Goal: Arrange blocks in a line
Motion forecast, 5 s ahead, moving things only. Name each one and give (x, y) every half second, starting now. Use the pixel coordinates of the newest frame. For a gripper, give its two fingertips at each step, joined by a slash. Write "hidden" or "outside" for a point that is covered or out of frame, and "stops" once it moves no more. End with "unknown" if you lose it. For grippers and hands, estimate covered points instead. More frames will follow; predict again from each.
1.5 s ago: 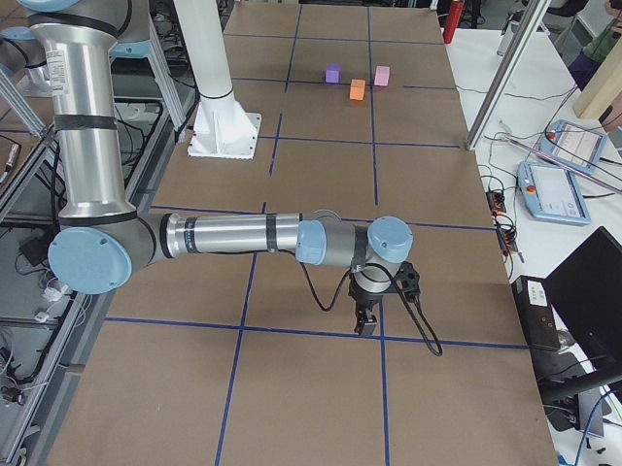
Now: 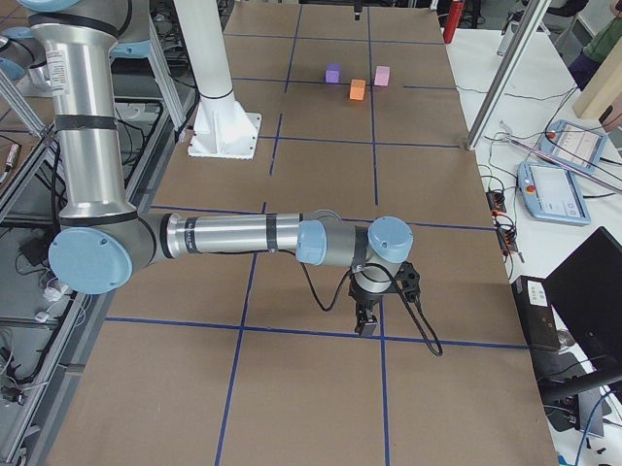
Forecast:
robot's left gripper: (355, 19)/(352, 26) (360, 42)/(356, 49) (357, 62)/(353, 70) (354, 72)/(352, 81) (354, 76)/(353, 86) (354, 81)/(353, 91) (353, 83)/(352, 93) (352, 87)/(351, 97) (352, 89)/(351, 98) (352, 91)/(351, 98) (359, 79)/(359, 85)

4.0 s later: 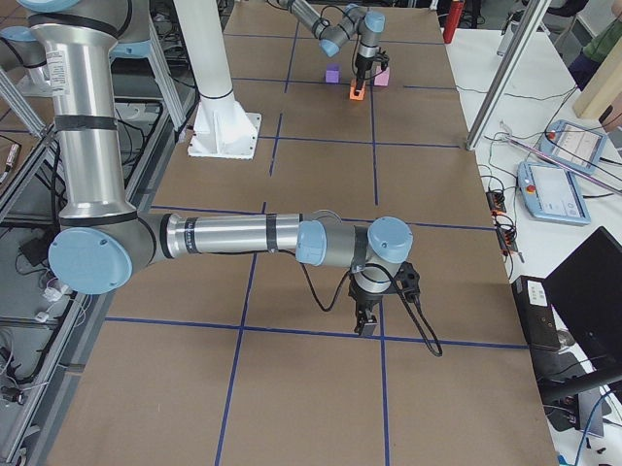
orange block: (357, 89) (360, 86) (362, 82) (362, 73) (362, 64) (361, 57) (359, 63) (356, 68) (355, 72) stops
robot's left gripper: (352, 89)/(351, 98) (352, 92)/(351, 98) (358, 81)/(358, 87) (361, 60)/(361, 66) (358, 54)/(358, 60) (355, 60)/(354, 66) (350, 69)/(349, 76) (350, 73)/(349, 79) stops

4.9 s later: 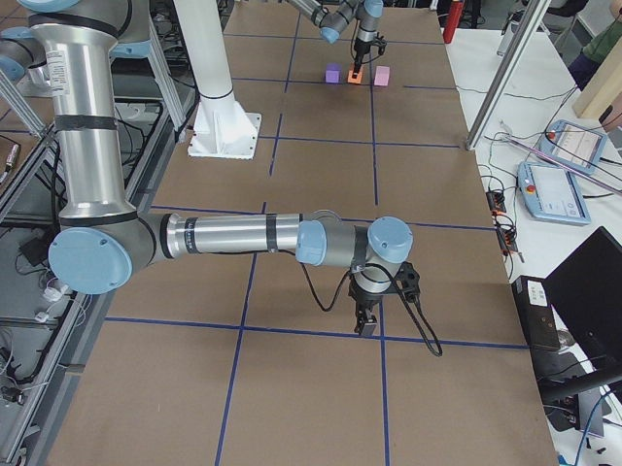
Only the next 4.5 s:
robot's left gripper: (350, 75)/(349, 81) (350, 74)/(349, 82) (351, 72)/(349, 82) (353, 70)/(351, 80) (357, 61)/(356, 70) (365, 39)/(366, 47) (366, 9)/(365, 18) outside/(349, 4) outside/(335, 4) outside

